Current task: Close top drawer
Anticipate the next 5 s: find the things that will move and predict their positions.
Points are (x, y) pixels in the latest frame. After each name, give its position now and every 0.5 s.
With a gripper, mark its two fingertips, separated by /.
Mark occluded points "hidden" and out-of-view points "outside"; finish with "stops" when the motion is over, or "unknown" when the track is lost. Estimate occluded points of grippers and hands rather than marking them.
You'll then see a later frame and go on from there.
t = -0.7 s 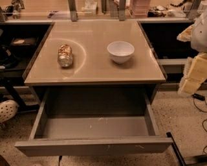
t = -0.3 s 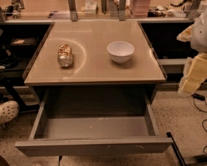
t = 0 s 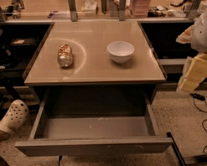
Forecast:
robot gripper with yellow fingers: (180, 93)/(177, 40) (174, 79)/(173, 56) (173, 73)/(174, 63) (175, 72)/(175, 65) (179, 90)/(180, 83) (181, 118)/(182, 108) (177, 133)/(179, 124) (172, 144)/(173, 135) (161, 156)/(161, 149) (148, 159)/(150, 152) (139, 157)/(141, 151)

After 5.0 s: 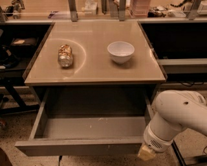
gray top drawer: (95, 119) (95, 117) (95, 112) (95, 111) (95, 110) (95, 108) (96, 102) (96, 101) (96, 101) (96, 99) (96, 96)
robot gripper with yellow fingers: (139, 157)/(141, 151) (138, 154)/(139, 148) (132, 146)/(134, 140) (133, 146)/(135, 140) (133, 151)/(136, 137) (133, 157)/(138, 132) (132, 161)/(139, 125) (131, 148)/(135, 130) (126, 136)/(128, 130) (122, 130)/(123, 125) (119, 125)/(120, 120)

